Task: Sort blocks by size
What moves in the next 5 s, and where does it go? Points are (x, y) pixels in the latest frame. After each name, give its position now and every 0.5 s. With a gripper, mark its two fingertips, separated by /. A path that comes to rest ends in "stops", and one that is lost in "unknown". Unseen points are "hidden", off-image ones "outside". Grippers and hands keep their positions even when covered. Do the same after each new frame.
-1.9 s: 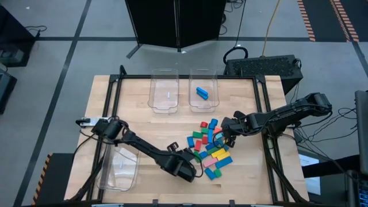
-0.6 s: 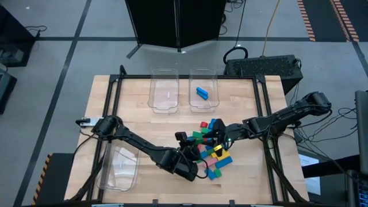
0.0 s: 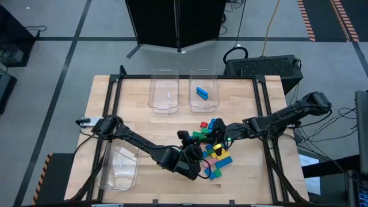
long green block: (201, 139) (198, 129) (200, 113) (203, 98) (203, 86) (204, 87) stops
long blue block: (202, 91) (202, 91) (202, 91) (202, 91) (202, 91) (199, 96) (197, 100) stops
robot's left gripper: (199, 136)/(200, 139) (189, 125)/(191, 131) (173, 115)/(175, 121) (175, 115)/(176, 122) (185, 109)/(186, 116) (181, 106)/(182, 113) (176, 100)/(179, 106) (179, 106)/(181, 112) (180, 108)/(181, 114) (181, 111)/(182, 118) (181, 111)/(182, 118)
robot's right gripper: (202, 140)/(202, 139) (200, 131)/(200, 130) (201, 114)/(201, 113) (204, 99)/(205, 98) (205, 84)/(206, 83) (201, 85)/(204, 84) (203, 85)/(207, 83) (212, 93)/(215, 89) (224, 113)/(225, 108) (230, 129)/(229, 124) (231, 132)/(228, 127)

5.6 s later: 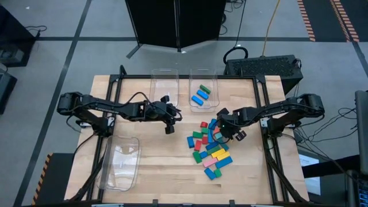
robot's right gripper: (227, 129)/(224, 125) (227, 130)/(221, 124) (228, 132)/(223, 127) (231, 134)/(230, 132) (225, 132)/(226, 129) (220, 133)/(226, 129) (220, 142)/(227, 138) (221, 143)/(229, 139) (220, 143)/(227, 139) (224, 140)/(228, 137) (234, 135)/(238, 133)

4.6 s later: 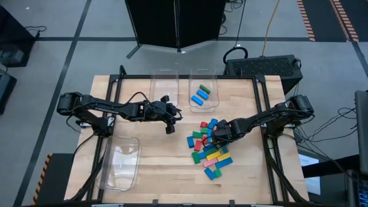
long blue block: hidden hidden hidden hidden hidden hidden (206, 115) (201, 92) hidden hidden hidden
long teal block: (224, 147) (229, 145) (235, 142) stops
robot's right gripper: (225, 139)/(229, 137) (235, 134)/(239, 131) (232, 132)/(236, 130) (231, 133)/(234, 131) (231, 132)/(232, 131) (219, 126)/(220, 125) (208, 103)/(210, 102) (201, 87)/(203, 87) (199, 91)/(201, 90) stops

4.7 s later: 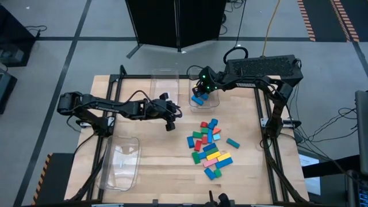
robot's left gripper: (180, 107)/(182, 114) (180, 107)/(182, 114) (180, 108)/(181, 114) (180, 108)/(182, 115) (180, 108)/(182, 115) (181, 110)/(182, 116) (183, 112)/(185, 118) (196, 125)/(195, 132) (197, 128)/(197, 135) stops
robot's right gripper: (198, 90)/(200, 89) (198, 90)/(201, 89) (202, 93)/(205, 91) (208, 88)/(211, 86) (214, 103)/(217, 100) (216, 119)/(218, 116) (228, 137)/(230, 133) (234, 146)/(236, 142) (232, 146)/(234, 140) (233, 147)/(236, 140) (236, 145)/(239, 138)

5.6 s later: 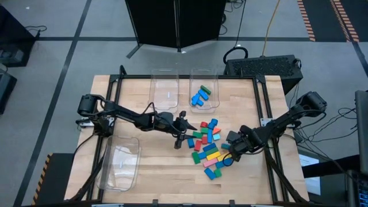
long teal block: (228, 147) (228, 147) (228, 147) (228, 147) (226, 141) (225, 136) (219, 121) (211, 103) (204, 95) (203, 97) (204, 101)
robot's right gripper: (232, 148)/(235, 141) (232, 150)/(233, 142) (230, 151)/(232, 144) (230, 150)/(231, 146) (231, 147)/(232, 143) (229, 140)/(230, 136) (218, 129)/(220, 126) (211, 102)/(213, 100) (205, 94)/(207, 92) (206, 99)/(208, 98) (206, 101)/(209, 98)

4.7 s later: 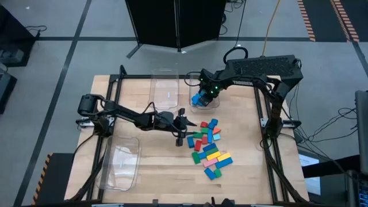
robot's left gripper: (197, 126)/(196, 132) (197, 125)/(196, 132) (197, 125)/(196, 132) (196, 127)/(195, 134) (196, 129)/(195, 136) (194, 132)/(193, 138) (193, 137)/(191, 144) stops
robot's right gripper: (206, 100)/(209, 98) (206, 101)/(209, 98) (206, 99)/(209, 95) (213, 96)/(217, 92) (216, 105)/(219, 100) (217, 126)/(218, 120) (221, 143)/(221, 136) (226, 157)/(226, 151) (229, 161)/(228, 154) (227, 166)/(226, 159) (231, 172)/(230, 165)

